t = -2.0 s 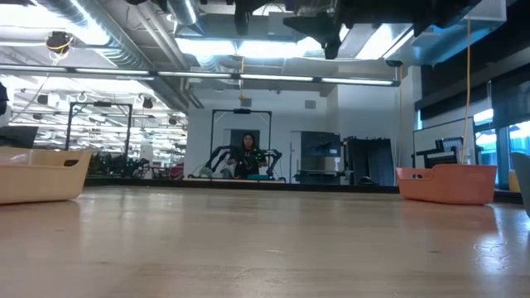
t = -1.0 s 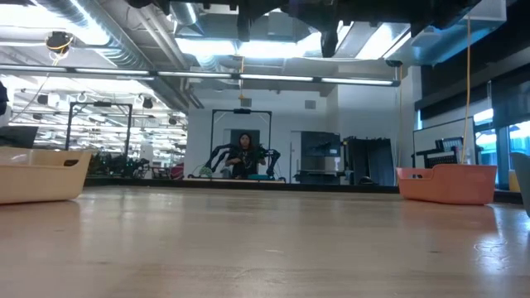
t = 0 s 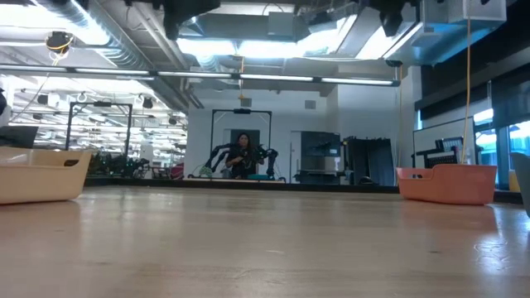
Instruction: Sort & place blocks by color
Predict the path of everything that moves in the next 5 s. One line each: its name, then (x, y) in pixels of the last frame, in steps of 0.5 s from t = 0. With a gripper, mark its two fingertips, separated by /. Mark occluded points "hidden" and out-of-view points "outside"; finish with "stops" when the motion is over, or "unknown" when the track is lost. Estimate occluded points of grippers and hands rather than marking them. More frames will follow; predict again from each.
robot's left gripper: (221, 2)/outside outside outside outside outside outside outside outside outside outside outside
robot's right gripper: outside outside outside outside outside outside (384, 59)/(388, 66) (438, 170)/(446, 172) (432, 186)/(448, 189) (411, 158)/(431, 164) (342, 5)/(339, 36)

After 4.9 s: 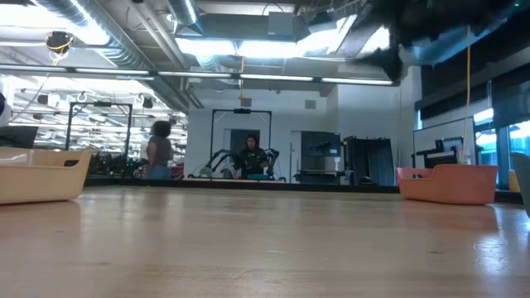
robot's right gripper: (344, 47)/(349, 72) outside outside outside outside outside stops

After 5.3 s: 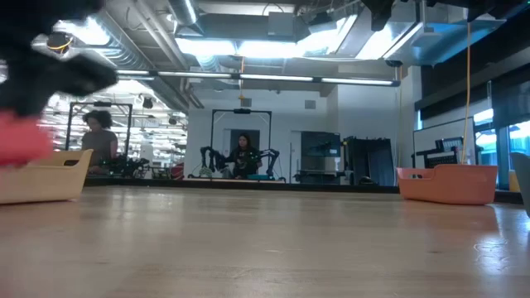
red block: (17, 138) (208, 14) (225, 9) (239, 5) (240, 1) hidden hidden (324, 2) (323, 4) (335, 3) (348, 2)
robot's left gripper: outside (209, 35)/(210, 24) (248, 18)/(251, 0) (250, 9)/outside outside outside outside outside (329, 5)/outside (330, 0)/outside (314, 9)/outside

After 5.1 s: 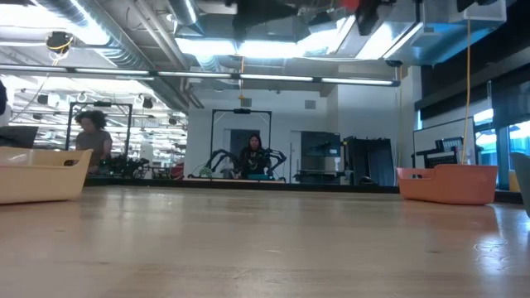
red block: (350, 2) (370, 2) (425, 1) (464, 0) hidden hidden hidden hidden hidden hidden hidden
robot's left gripper: (300, 10)/outside (231, 5)/outside (212, 6)/outside (212, 10)/outside (212, 10)/outside (212, 9)/outside (212, 9)/outside outside outside outside outside
robot's right gripper: outside outside outside outside/(520, 25) outside outside outside outside/(371, 19) outside stops

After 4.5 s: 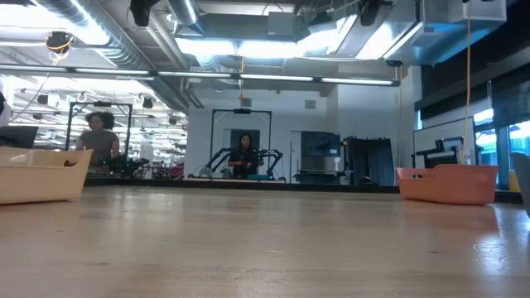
robot's left gripper: outside outside outside outside outside (150, 32)/(150, 32) (147, 51)/(147, 51) (147, 60)/(147, 60) stops
robot's right gripper: outside outside outside outside outside outside outside outside outside (448, 7)/(447, 7) (427, 55)/(427, 55)

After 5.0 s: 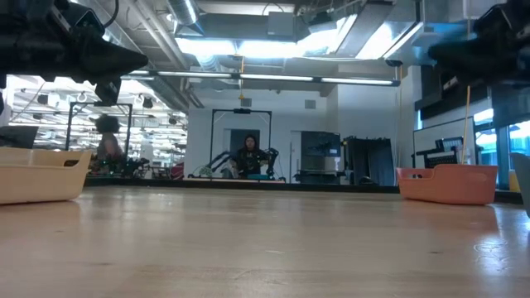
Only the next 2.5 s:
robot's right gripper: (427, 51)/(427, 51) (427, 69)/(426, 70) stops

